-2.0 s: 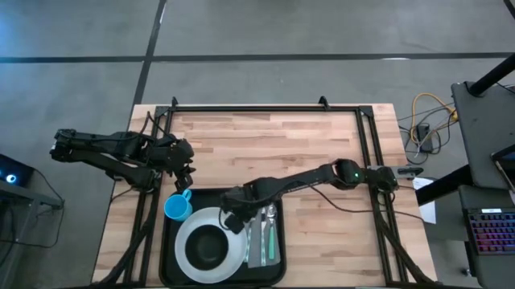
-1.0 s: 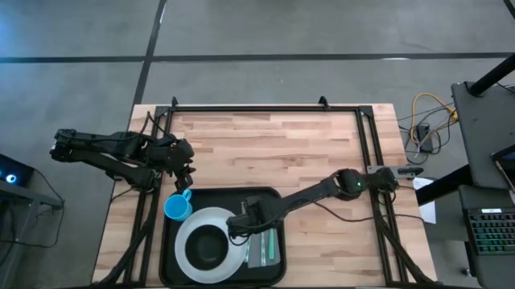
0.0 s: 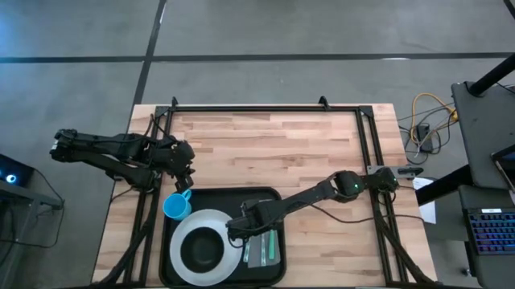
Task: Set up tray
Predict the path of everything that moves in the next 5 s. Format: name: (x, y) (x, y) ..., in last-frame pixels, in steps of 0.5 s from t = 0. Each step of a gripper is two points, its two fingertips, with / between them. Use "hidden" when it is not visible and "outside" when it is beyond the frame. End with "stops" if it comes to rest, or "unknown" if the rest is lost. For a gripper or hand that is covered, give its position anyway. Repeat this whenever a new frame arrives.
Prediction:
robot's left gripper: (192, 163)/(195, 170) (192, 163)/(195, 170) (192, 163)/(195, 170) (192, 163)/(195, 170) (192, 163)/(195, 170) (192, 163)/(195, 170) (192, 163)/(195, 170) (192, 163)/(195, 170) (192, 164)/(194, 170) (201, 171)/(202, 178) (188, 163)/(189, 170)
robot's right gripper: (249, 229)/(253, 228) (251, 229)/(251, 229) (252, 230)/(252, 230) (246, 232)/(254, 230) (251, 231)/(255, 230) (251, 231)/(251, 231) (249, 232)/(254, 231) (253, 229)/(260, 226) (265, 233)/(268, 231) (247, 232)/(247, 232) (254, 172)/(254, 172)

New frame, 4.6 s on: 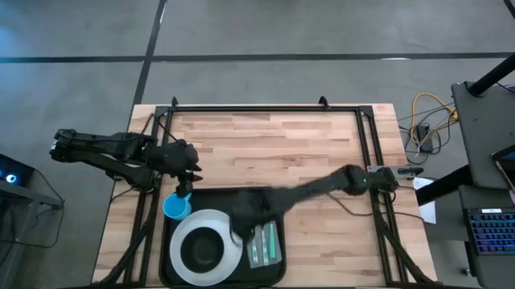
robot's left gripper: (201, 171)/(202, 178) (185, 162)/(186, 168) (179, 160)/(179, 167) (176, 159)/(176, 165) (177, 158)/(177, 164) (172, 151)/(172, 157) (176, 149)/(176, 155) (168, 145)/(168, 152) (161, 128)/(163, 133) (176, 146)/(174, 153) (186, 157)/(185, 164)
robot's right gripper: (250, 219)/(250, 219) (259, 161)/(259, 161) (270, 156)/(270, 156) (254, 180)/(254, 180) (244, 172)/(244, 172) (280, 168)/(280, 168) (289, 150)/(289, 150) (312, 142)/(312, 142) (323, 154)/(323, 154) (331, 158)/(331, 158) (326, 161)/(326, 161)

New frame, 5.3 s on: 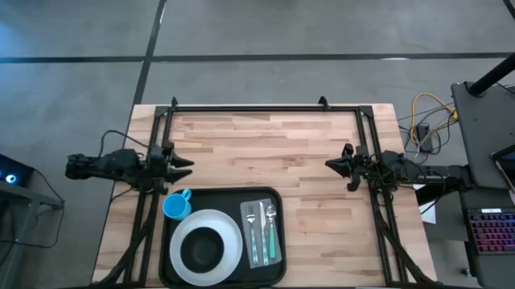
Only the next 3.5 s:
robot's left gripper: (194, 164)/(193, 170) (202, 175)/(203, 180) (202, 170)/(202, 175) (203, 168)/(202, 173) (206, 171)/(206, 176) (209, 174)/(209, 179) stops

